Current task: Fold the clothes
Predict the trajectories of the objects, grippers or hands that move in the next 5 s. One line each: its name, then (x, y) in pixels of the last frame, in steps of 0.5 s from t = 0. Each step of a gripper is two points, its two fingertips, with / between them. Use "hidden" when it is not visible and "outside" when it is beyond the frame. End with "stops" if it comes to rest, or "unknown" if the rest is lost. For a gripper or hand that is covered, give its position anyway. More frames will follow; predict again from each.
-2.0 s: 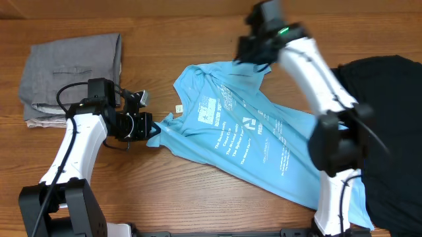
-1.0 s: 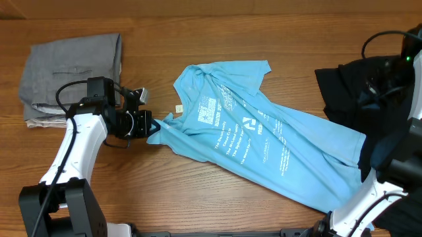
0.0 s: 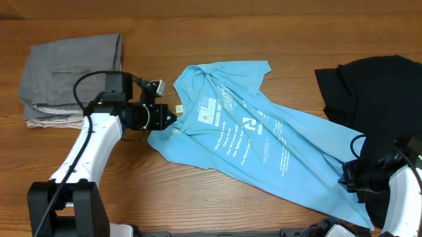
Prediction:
black garment: (382, 130) (382, 130) (382, 130) (382, 130) (382, 130) (382, 130) (383, 131) (386, 133) (391, 137) stops
robot's left gripper: (176, 118)/(176, 118) (181, 118)/(181, 118) (180, 120)/(180, 120) (178, 120)/(178, 120) (175, 122)/(176, 122) (174, 123)/(177, 123) (173, 123)/(176, 123) (169, 124)/(172, 124) (170, 109)/(171, 109) (186, 111)/(186, 111) (189, 128)/(189, 128)
robot's right gripper: (340, 181)/(340, 181) (336, 195)/(336, 195) (338, 194)/(338, 194) (367, 176)/(367, 176) (347, 157)/(347, 157) (357, 98)/(362, 102) (347, 109)/(349, 110) (370, 105)/(370, 105) (388, 83)/(397, 95) (392, 64)/(402, 79) (354, 63)/(375, 83)

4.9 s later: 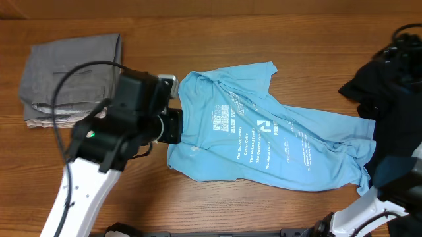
light blue t-shirt: (260, 132) (260, 132) (260, 131) (259, 128) (245, 121) (224, 111) (224, 111) (224, 111) (224, 111) (224, 111) (228, 111)
robot's left gripper: (181, 121)/(182, 121) (223, 122)/(223, 122) (262, 133)/(262, 133) (260, 133)/(260, 134) (214, 102)/(214, 102) (195, 93)/(200, 92) (167, 76)/(174, 76) (161, 108)/(171, 108) (166, 119)/(178, 117) (158, 117)/(189, 114) (158, 117)/(190, 113)
robot's right gripper: (370, 59)/(388, 79) (333, 82)/(358, 104) (333, 79)/(358, 100) (333, 77)/(358, 98) (333, 77)/(358, 98) (333, 77)/(358, 98) (333, 77)/(358, 98) (339, 86)/(346, 92) (320, 102)/(320, 102) (311, 116)/(311, 116) (314, 96)/(315, 96)

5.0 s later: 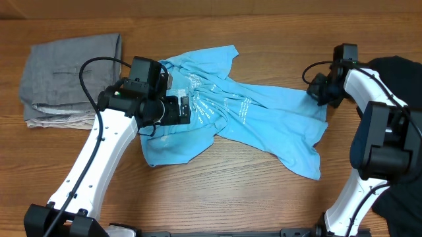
light blue t-shirt: (228, 111) (229, 111) (229, 111) (232, 111) (237, 108) (240, 106) stops
robot's right gripper: (314, 96)/(315, 96) (319, 88)/(319, 88) (311, 98)/(312, 98) (304, 100)/(304, 100) (305, 72)/(305, 72) (319, 63)/(321, 65) (356, 52)/(366, 60) (356, 89)/(367, 99) (330, 142)/(343, 158) (333, 157)/(345, 178) (336, 147)/(346, 167)

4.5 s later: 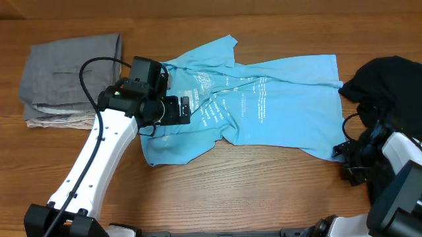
robot's left gripper: (158, 117)/(190, 113) (158, 117)/(190, 113) (158, 117)/(190, 113) (158, 117)/(190, 113) (158, 120)/(189, 116) (150, 143)/(168, 141) (142, 155)/(164, 150) (151, 157)/(166, 153) (146, 156)/(161, 152) (152, 155)/(161, 153) (156, 156)/(163, 154)
robot's right gripper: (333, 157)/(345, 178) (336, 147)/(346, 167) (335, 155)/(335, 155) stops

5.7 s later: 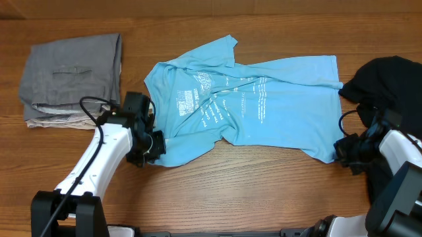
light blue t-shirt: (241, 104) (242, 103) (243, 103) (206, 129) (199, 154) (212, 179) (233, 142) (239, 129) (240, 123) stops
robot's left gripper: (158, 156)/(158, 156) (154, 129)/(154, 129) (139, 93)/(139, 93) (88, 85)/(88, 85) (31, 155)/(31, 155) (60, 124)/(60, 124) (132, 46)/(132, 46) (163, 33)/(168, 31) (156, 26)/(173, 19) (159, 57)/(159, 57) (160, 87)/(160, 87)
robot's right gripper: (335, 159)/(335, 159) (346, 138)/(346, 138) (380, 107)/(380, 107) (418, 87)/(418, 87) outside (415, 120)/(415, 120) (391, 68)/(391, 68) (329, 36)/(332, 39) (321, 23)/(340, 37) (324, 51)/(324, 52) (252, 54)/(252, 54)

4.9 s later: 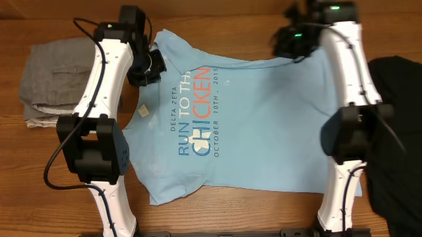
robot's left gripper: (160, 82)/(160, 82) (157, 97)/(157, 97) (145, 92)/(147, 90) (129, 86)/(153, 69) (136, 83)/(160, 67) stops
robot's right gripper: (268, 54)/(268, 54) (218, 66)/(220, 65) (200, 71)/(216, 60) (185, 59)/(188, 56) (183, 70)/(189, 62) (185, 71)/(192, 63) (184, 75)/(191, 67) (186, 68)/(186, 67) (196, 50)/(196, 50) (206, 21)/(207, 20) (211, 27)/(224, 21)

